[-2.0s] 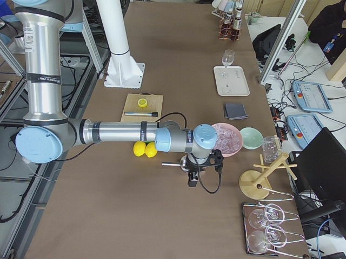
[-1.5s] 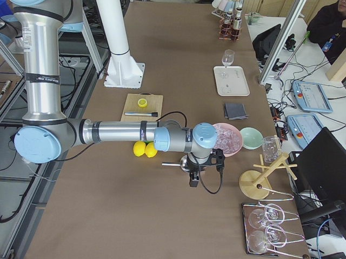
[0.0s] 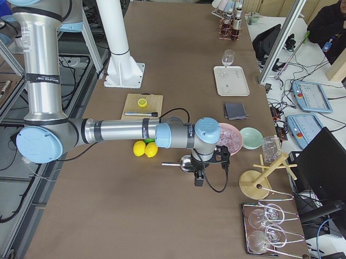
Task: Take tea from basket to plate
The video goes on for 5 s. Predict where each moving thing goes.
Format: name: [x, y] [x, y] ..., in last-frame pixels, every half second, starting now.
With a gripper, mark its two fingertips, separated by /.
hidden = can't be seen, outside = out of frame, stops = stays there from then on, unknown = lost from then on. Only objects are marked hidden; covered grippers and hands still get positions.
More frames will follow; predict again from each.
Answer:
robot's right gripper: [196, 164]/[197, 183] [197, 164]/[197, 183] [197, 164]/[197, 183] [197, 164]/[197, 183] [197, 159]/[199, 177] [204, 127]/[208, 143] [200, 92]/[207, 106] [197, 74]/[206, 86] [196, 72]/[205, 85] [194, 73]/[202, 85] [193, 72]/[202, 83]

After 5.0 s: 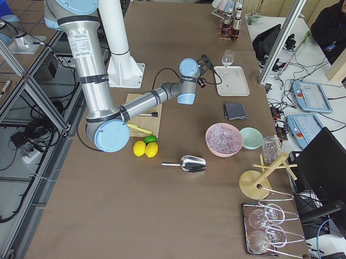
copper wire basket: [230, 26] [225, 23] [220, 20] [214, 17] [208, 21] [202, 25] [197, 31] [192, 39] [189, 46] [187, 52] [185, 58]
tea bottle with white cap: [236, 27] [231, 25] [226, 22] [220, 20] [215, 23] [210, 26] [205, 31] [201, 41] [198, 50] [196, 57] [194, 64]
tea bottle with white cap: [227, 23] [221, 20] [215, 16] [209, 14] [203, 17] [197, 20] [191, 25] [187, 34] [183, 42] [181, 49] [179, 56]
tea bottle with white cap: [236, 18] [231, 15] [225, 12] [219, 9] [213, 12] [207, 15] [202, 19] [198, 27] [195, 35] [193, 42] [191, 48]
robot's left gripper: outside outside/[237, 1] outside outside outside outside [198, 1]/[201, 1] [193, 8]/[196, 9] [190, 18]/[194, 19] [190, 26]/[193, 26] [186, 33]/[189, 33]
robot's right gripper: [193, 72]/[202, 84] [193, 70]/[201, 82] [192, 70]/[200, 82] [190, 70]/[198, 82] [188, 70]/[197, 82] [186, 72]/[195, 84] [186, 74]/[194, 86] [187, 76]/[195, 88] [188, 79]/[196, 90] [189, 81]/[197, 93] [190, 83]/[198, 94]

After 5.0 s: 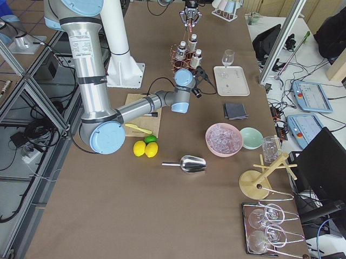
copper wire basket: [185, 58] [183, 61] [182, 63] [180, 66] [179, 69] [178, 71] [177, 73] stops
tea bottle with white cap: [194, 64] [192, 66] [190, 69] [189, 72] [188, 74] [186, 77] [185, 78] stops
tea bottle with white cap: [180, 56] [177, 58] [176, 61] [174, 63] [173, 66] [172, 68] stops
tea bottle with white cap: [191, 48] [189, 50] [188, 52] [186, 56] [185, 59] [184, 60] stops
robot's left gripper: [186, 32]/[190, 33] [183, 35]/[187, 35] [182, 37]/[185, 37] [181, 41]/[184, 41] [181, 43]/[184, 43] [180, 43]/[183, 43] [175, 46]/[179, 47] stops
robot's right gripper: [190, 82]/[198, 94] [192, 84]/[200, 95] [193, 85]/[201, 96] [192, 85]/[200, 95] [191, 85]/[199, 95] [190, 83]/[199, 93] [188, 72]/[197, 81] [185, 62]/[195, 72] [180, 60]/[190, 68] stops

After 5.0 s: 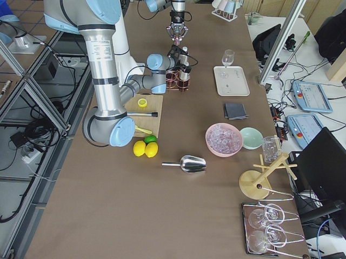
tea bottle with white cap: [184, 79] [184, 79] [184, 79] [184, 79] [184, 77] [187, 70] [191, 62] [200, 63] [212, 69] [225, 72] [238, 75]
robot's right gripper: [180, 62]/[190, 69] [183, 61]/[192, 67] [184, 62]/[193, 67] [186, 63]/[192, 67] [187, 63]/[191, 66] [190, 58]/[194, 61] [194, 45]/[198, 47] [204, 43]/[208, 46] [223, 57]/[226, 60] [245, 63]/[248, 66] [249, 61]/[251, 64]

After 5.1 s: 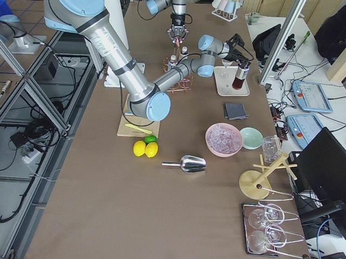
copper wire basket: [178, 73] [180, 69] [181, 64] [185, 57] [192, 43] [199, 30] [202, 20] [205, 18] [209, 20] [212, 21] [210, 23]
tea bottle with white cap: [240, 76] [238, 78] [235, 80] stops
tea bottle with white cap: [172, 69] [174, 64] [177, 59] [181, 52] [188, 39] [195, 27] [198, 17] [201, 15] [205, 17] stops
tea bottle with white cap: [183, 61] [186, 57] [189, 52] [192, 45] [199, 32] [205, 21] [208, 12] [211, 12] [215, 16] [218, 17] [216, 19]
robot's left gripper: [175, 48]/[178, 48] [175, 48]/[178, 48] [177, 42]/[180, 43] [186, 28]/[190, 29] [194, 13]/[197, 14] [198, 4]/[201, 4] outside outside outside outside outside
robot's right gripper: [248, 61]/[249, 65] [241, 65]/[243, 68] [239, 67]/[241, 70] [239, 67]/[240, 70] [237, 63]/[240, 69] [235, 58]/[240, 67] [238, 64]/[244, 74] [228, 90]/[234, 103] [215, 118]/[218, 132] [208, 142]/[209, 159] [196, 164]/[197, 182]

